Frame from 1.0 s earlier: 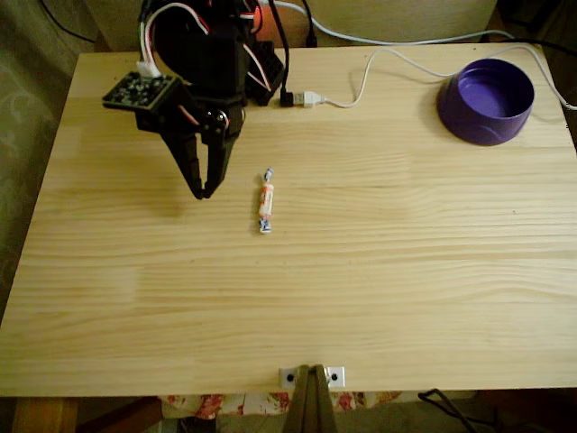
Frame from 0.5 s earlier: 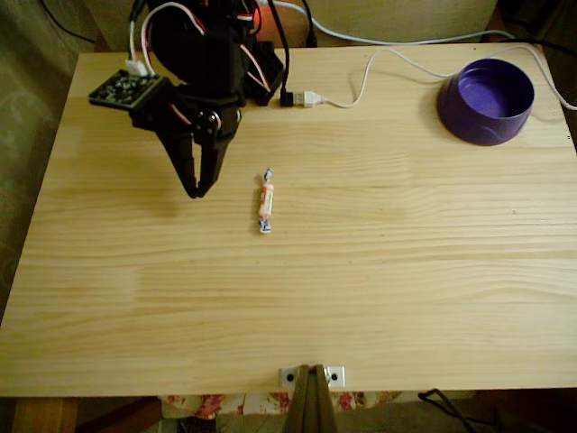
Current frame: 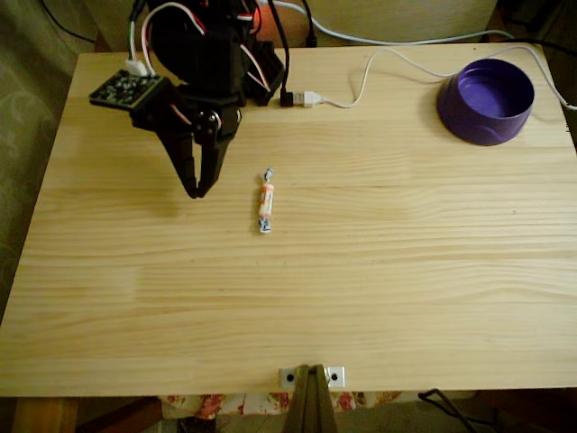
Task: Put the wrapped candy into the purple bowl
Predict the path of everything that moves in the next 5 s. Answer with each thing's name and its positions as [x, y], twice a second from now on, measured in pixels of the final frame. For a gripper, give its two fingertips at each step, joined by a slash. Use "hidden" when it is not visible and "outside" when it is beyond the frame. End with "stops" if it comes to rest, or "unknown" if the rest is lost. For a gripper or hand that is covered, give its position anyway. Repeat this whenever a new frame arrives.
wrapped candy: [266, 200] [266, 200] [266, 200] [266, 200] [266, 200] [266, 200] [266, 200] [266, 200] [261, 198] [301, 173] [429, 110]
gripper: [199, 198]/[202, 198] [201, 198]/[203, 198] [203, 195]/[206, 196] [220, 193]/[223, 193] [255, 190]/[259, 190] [259, 188]/[291, 192] [252, 194]/[283, 198] [256, 194]/[284, 197] [258, 199]/[269, 200] [264, 197]/[276, 198] [402, 146]/[417, 137]

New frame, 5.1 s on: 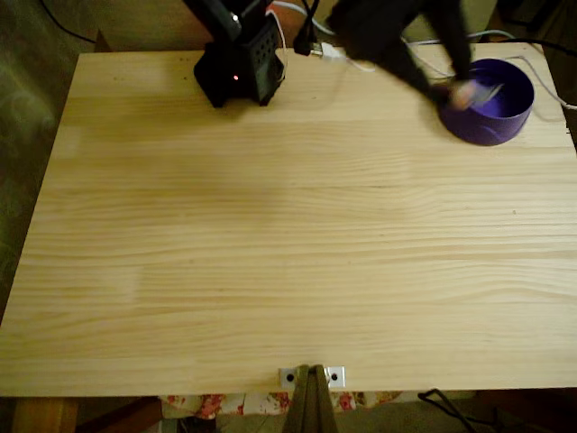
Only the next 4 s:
wrapped candy: [463, 94] [489, 72] [513, 53] [532, 41] [493, 103] stops
gripper: [445, 111]/[459, 99] [502, 62]/[507, 48] [515, 67]/[518, 55] [530, 55]/[534, 40] [529, 67]/[533, 56] [434, 146]/[437, 143] [214, 198]/[217, 197] [201, 199]/[204, 199] [198, 201]/[201, 201]

